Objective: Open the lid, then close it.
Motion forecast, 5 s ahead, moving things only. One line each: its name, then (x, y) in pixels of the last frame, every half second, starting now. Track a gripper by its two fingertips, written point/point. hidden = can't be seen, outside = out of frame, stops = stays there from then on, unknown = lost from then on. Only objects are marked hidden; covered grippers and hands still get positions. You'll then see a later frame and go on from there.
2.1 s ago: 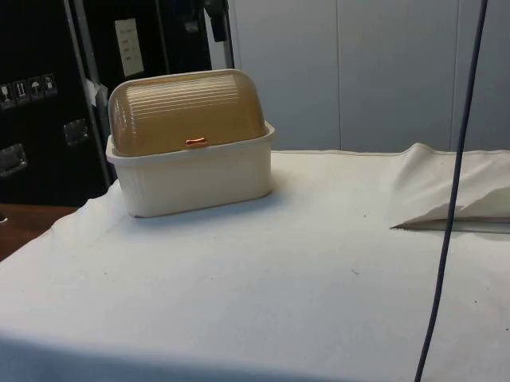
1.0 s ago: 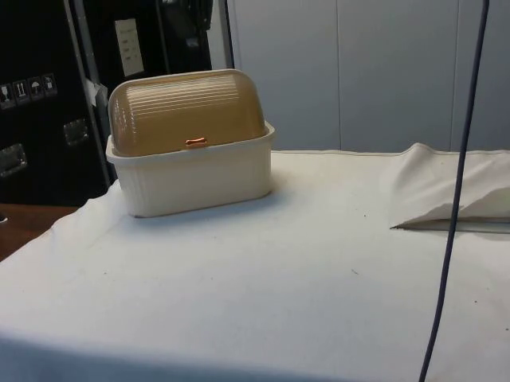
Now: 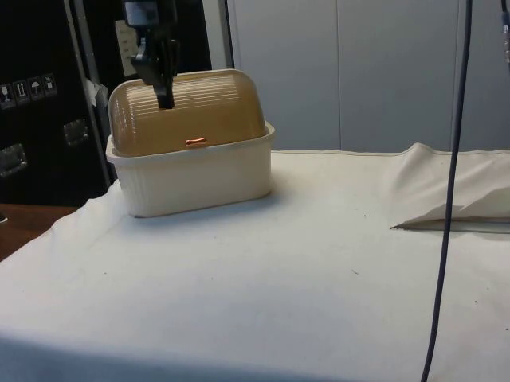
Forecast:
black robot gripper: (166, 107)/(167, 106) (172, 116)/(173, 115) (179, 121)/(180, 120) (184, 119)/(186, 117) (184, 119)/(185, 117) (182, 125)/(182, 123) (181, 127)/(183, 126) (182, 129)/(183, 128) (185, 141)/(186, 140) (194, 151)/(195, 149) (198, 151)/(199, 149)

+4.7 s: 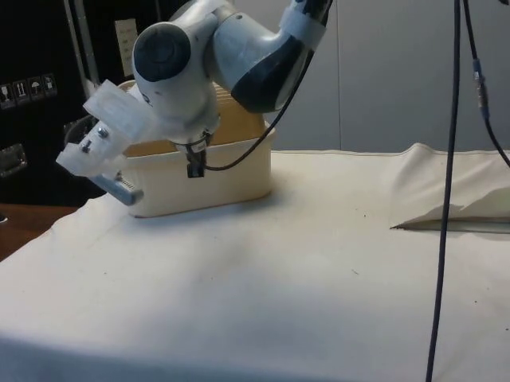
translucent amber bread box lid: (187, 112) (187, 112) (187, 112) (187, 112) (187, 109) (186, 105) (184, 98) (182, 93) (184, 95) stops
cream plastic bread box: (192, 166) (192, 166) (192, 166) (192, 166) (192, 165) (192, 164) (191, 157) (190, 151) (191, 157) (193, 163) (193, 165)
black robot gripper: (197, 153)/(198, 151) (199, 150)/(200, 148) (197, 146)/(198, 144) (195, 146)/(196, 144) (193, 137)/(194, 136) (190, 127)/(191, 125) (187, 116)/(187, 114) (183, 104)/(184, 102) (184, 89)/(184, 88) (184, 75)/(185, 73) (182, 72)/(183, 71)

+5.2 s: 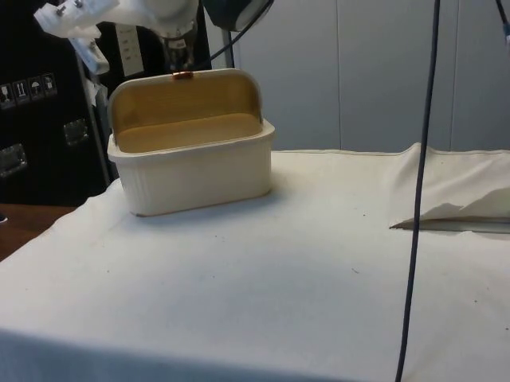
translucent amber bread box lid: (186, 99) (186, 99) (186, 99) (186, 98) (186, 96) (185, 95) (185, 94) (183, 97) (183, 102) (184, 110) (185, 111)
black robot gripper: (181, 72)/(182, 70) (171, 72)/(172, 71) (171, 75)/(171, 73) (172, 76)/(172, 75) (172, 77)/(173, 76) (173, 80)/(174, 78) (173, 88)/(175, 87) (173, 98)/(175, 97) (173, 103)/(174, 102) (172, 105)/(173, 103) (174, 111)/(175, 109)

